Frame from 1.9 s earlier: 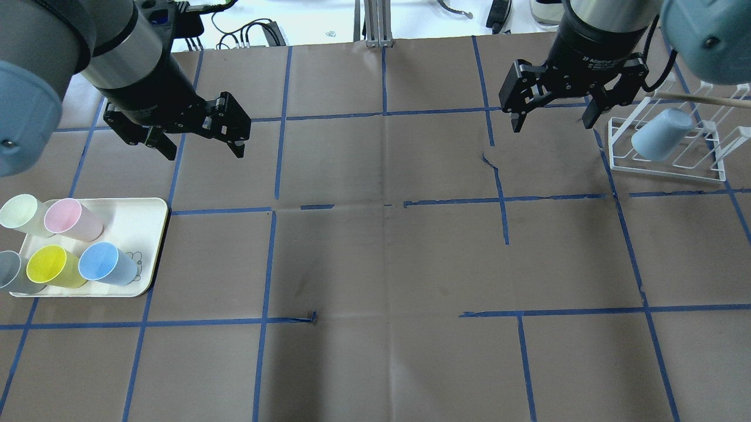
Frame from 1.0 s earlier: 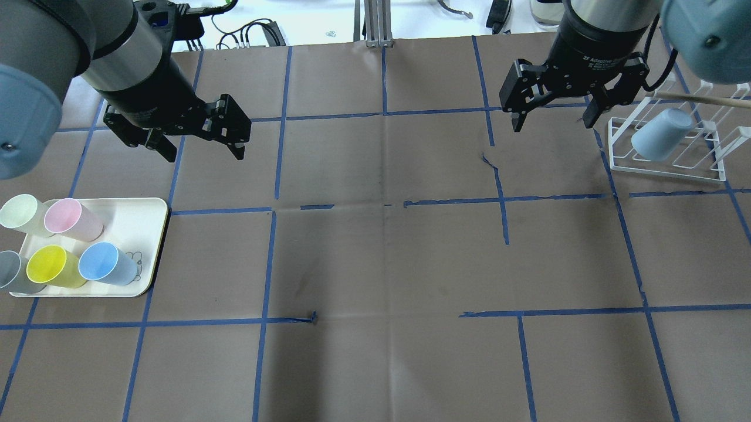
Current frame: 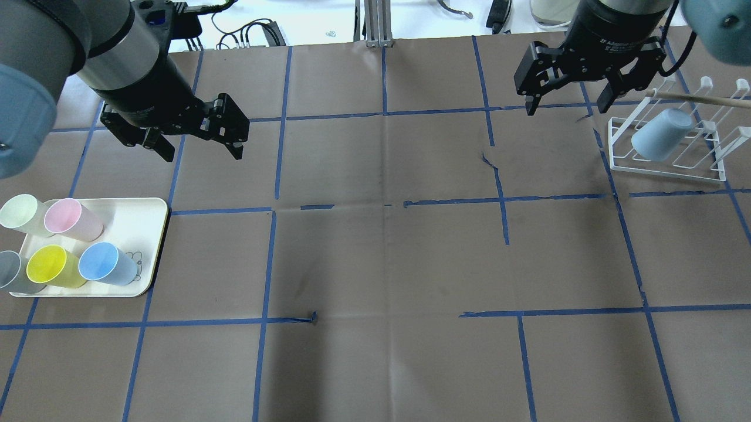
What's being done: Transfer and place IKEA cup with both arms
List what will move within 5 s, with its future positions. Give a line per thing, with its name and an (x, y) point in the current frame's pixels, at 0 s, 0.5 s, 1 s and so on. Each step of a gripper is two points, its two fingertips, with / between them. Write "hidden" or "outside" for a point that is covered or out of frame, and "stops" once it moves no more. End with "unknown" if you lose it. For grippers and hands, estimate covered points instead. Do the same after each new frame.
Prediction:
robot's right gripper: (533, 110)/(598, 108) (596, 89)/(659, 87) (669, 72)/(726, 66) (683, 83)/(734, 75) (666, 106)/(714, 100) (659, 120)/(705, 114) (653, 127)/(698, 121) (649, 133)/(693, 128) (649, 128)/(695, 122) (652, 128)/(691, 122) (654, 131)/(686, 127)

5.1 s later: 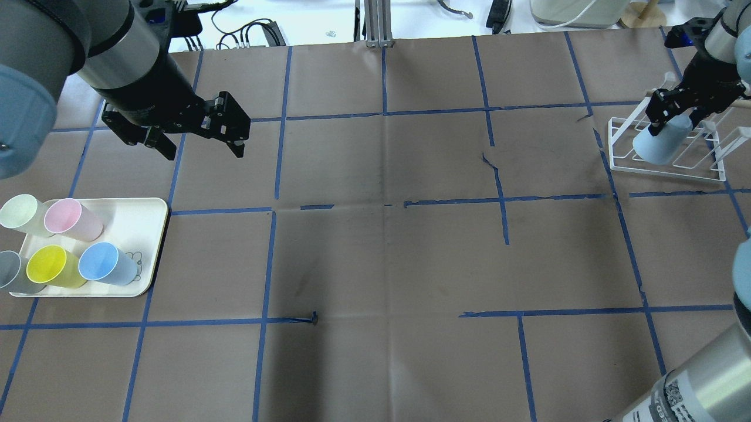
light blue cup: (663, 137) (658, 129) (653, 122) (621, 120) (527, 119) (471, 140) (407, 139) (391, 132) (390, 123) stops
robot's left gripper: (177, 154)/(239, 151) (177, 154)/(239, 151) (177, 154)/(239, 151) (171, 153)/(233, 148) (166, 156)/(220, 147) (170, 161)/(214, 142) (211, 161)/(243, 127) (260, 143)/(278, 92) (306, 137)/(318, 78) (327, 127)/(338, 69) (360, 124)/(373, 70)
robot's right gripper: (655, 130)/(687, 126) (673, 107)/(708, 102) (684, 96)/(723, 92) (617, 104)/(646, 114) (528, 94)/(546, 124) (479, 116)/(483, 151) (417, 119)/(420, 155) (401, 112)/(405, 149) (401, 105)/(404, 143) stops

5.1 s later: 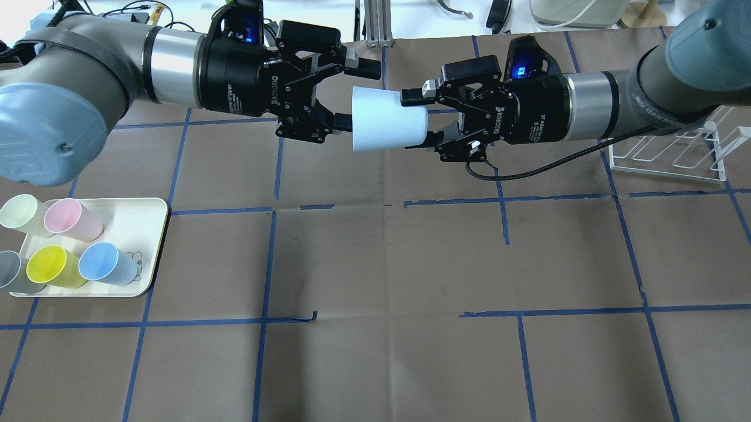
light blue cup: (390, 118) (390, 118) (390, 120) (387, 122) (341, 158) (262, 184) (172, 188) (125, 193) (118, 205) (122, 213) (124, 214)
robot's left gripper: (364, 123)/(379, 72) (377, 118)/(388, 87) (381, 105)/(382, 101) (381, 104)/(382, 101) (356, 137)/(357, 135) (277, 183)/(278, 182) (182, 182)/(184, 183) (132, 192)/(133, 193) (129, 205)/(130, 205) (128, 211)/(137, 213) (110, 203)/(146, 211)
robot's right gripper: (401, 100)/(403, 138) (401, 100)/(403, 138) (401, 100)/(403, 138) (408, 84)/(410, 140) (422, 61)/(423, 120) (463, 65)/(469, 116) (527, 111)/(553, 134) (553, 107)/(601, 119) (518, 121)/(578, 122) (518, 123)/(579, 120) (520, 118)/(582, 115)

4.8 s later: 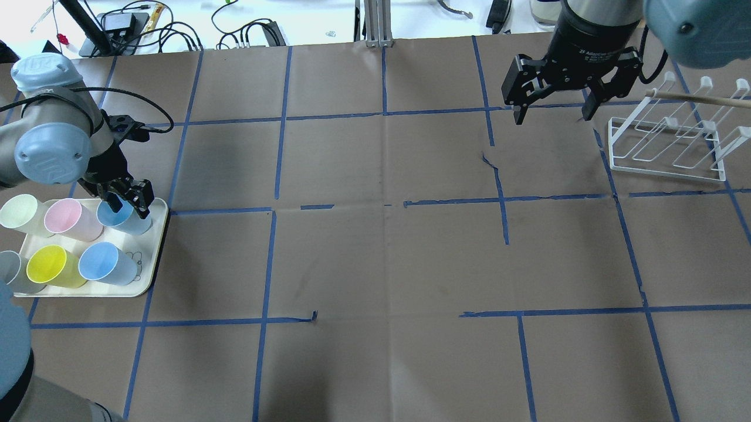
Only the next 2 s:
robot's left gripper: (121, 209)/(143, 214) (111, 197)/(150, 205) (144, 167)/(193, 169) (170, 145)/(229, 146) (185, 143)/(245, 141)

